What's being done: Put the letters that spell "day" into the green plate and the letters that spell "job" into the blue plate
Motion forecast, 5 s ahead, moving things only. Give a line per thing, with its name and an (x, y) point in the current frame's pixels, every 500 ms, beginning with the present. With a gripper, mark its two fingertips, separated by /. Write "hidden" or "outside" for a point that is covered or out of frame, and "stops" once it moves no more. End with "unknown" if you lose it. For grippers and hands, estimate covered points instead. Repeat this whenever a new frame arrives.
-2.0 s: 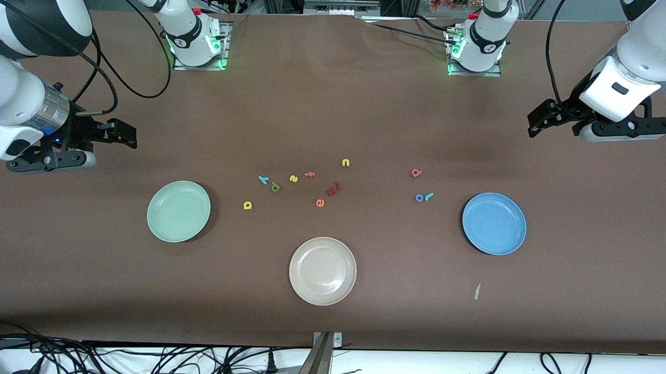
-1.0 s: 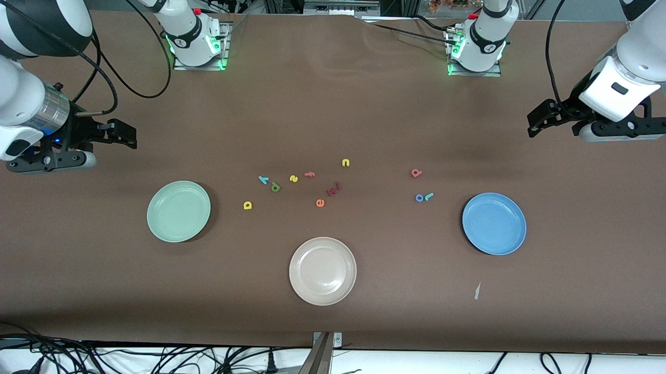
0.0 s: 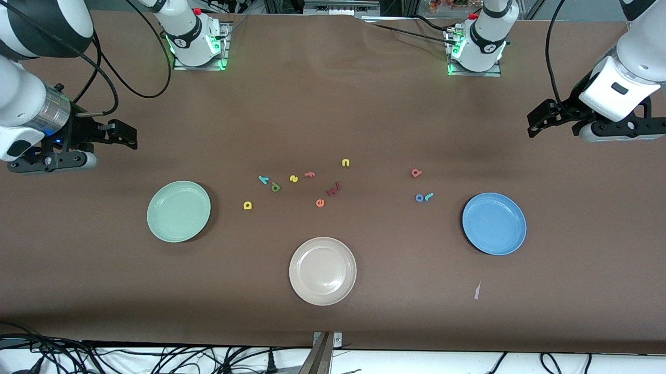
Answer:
robot's left gripper: (531, 133)/(571, 132) (531, 133)/(571, 132) (529, 133)/(570, 132) (528, 132)/(568, 131) (503, 141)/(540, 141) (450, 149)/(484, 156) (434, 168)/(459, 187) (427, 179)/(446, 199) (427, 184)/(440, 201) (429, 191)/(434, 198) (436, 195)/(438, 198)
robot's right gripper: (95, 150)/(134, 146) (95, 150)/(134, 146) (131, 171)/(168, 168) (210, 204)/(241, 200) (225, 208)/(253, 204) (233, 208)/(260, 203) (238, 206)/(262, 202) (240, 207)/(261, 203) (243, 207)/(255, 205) (238, 209)/(246, 208) (194, 206)/(203, 204)

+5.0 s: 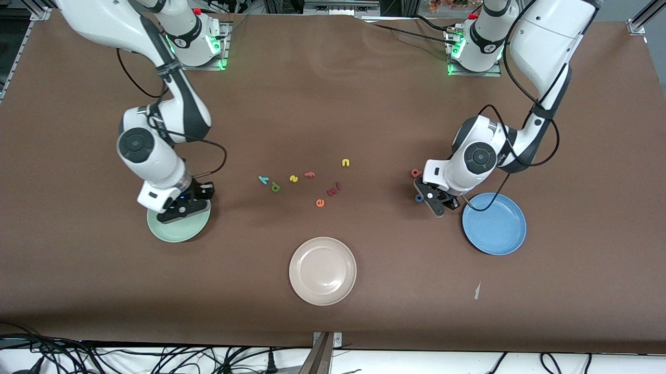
robot's left gripper: (436, 195)/(437, 198) (486, 203)/(487, 206) (497, 211)/(499, 218) (473, 198)/(488, 222) (429, 190)/(450, 209) (411, 190)/(432, 209) (410, 191)/(428, 206) (416, 196)/(422, 202) (446, 199)/(452, 206) (495, 217)/(499, 225) (500, 223)/(505, 235)
robot's right gripper: (195, 206)/(204, 204) (183, 206)/(204, 200) (229, 197)/(251, 194) (253, 188)/(275, 187) (265, 190)/(287, 189) (268, 190)/(287, 189) (272, 190)/(284, 190) (273, 190)/(282, 190) (257, 193)/(266, 192) (182, 208)/(192, 205) (176, 203)/(201, 198)

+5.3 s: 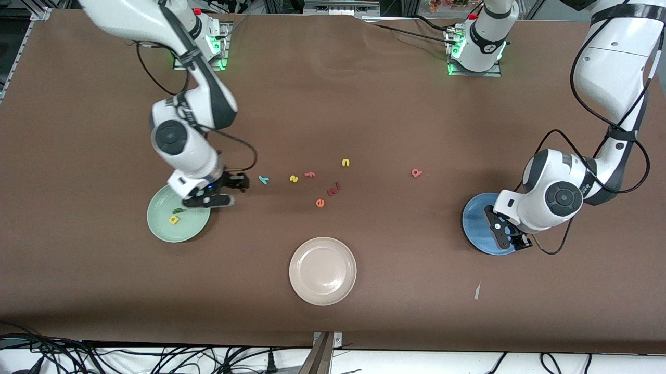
teal letter y: (263, 180) (263, 180) (263, 180) (263, 180) (263, 180) hidden hidden hidden (189, 207) stops
robot's left gripper: (499, 218)/(509, 240) (479, 205)/(496, 229) (441, 184)/(462, 204) (417, 169)/(437, 186) (409, 164)/(431, 180) (412, 169)/(427, 181) (415, 174)/(421, 179) (432, 184)/(439, 189) (476, 202)/(481, 210) (485, 210)/(490, 224) (487, 194)/(500, 222)
robot's right gripper: (219, 190)/(243, 189) (247, 180)/(268, 183) (253, 174)/(273, 179) (255, 175)/(273, 179) (256, 177)/(270, 180) (258, 177)/(269, 180) (258, 179)/(267, 181) (213, 191)/(223, 191) (168, 198)/(189, 196) (141, 179)/(174, 180) (115, 150)/(152, 150)

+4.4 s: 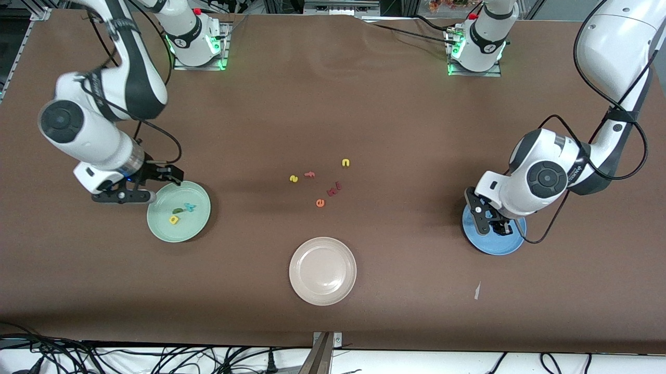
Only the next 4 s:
robot's left gripper: (486, 210)/(490, 223) (485, 196)/(497, 225) (506, 169)/(532, 193) (525, 157)/(565, 168) (544, 153)/(586, 159) (547, 145)/(588, 150) (544, 140)/(584, 144) stops
robot's right gripper: (145, 182)/(178, 183) (117, 151)/(154, 152) (110, 146)/(148, 147) (109, 149)/(147, 149) (113, 151)/(151, 151) (111, 151)/(150, 151) (116, 152)/(155, 151) stops

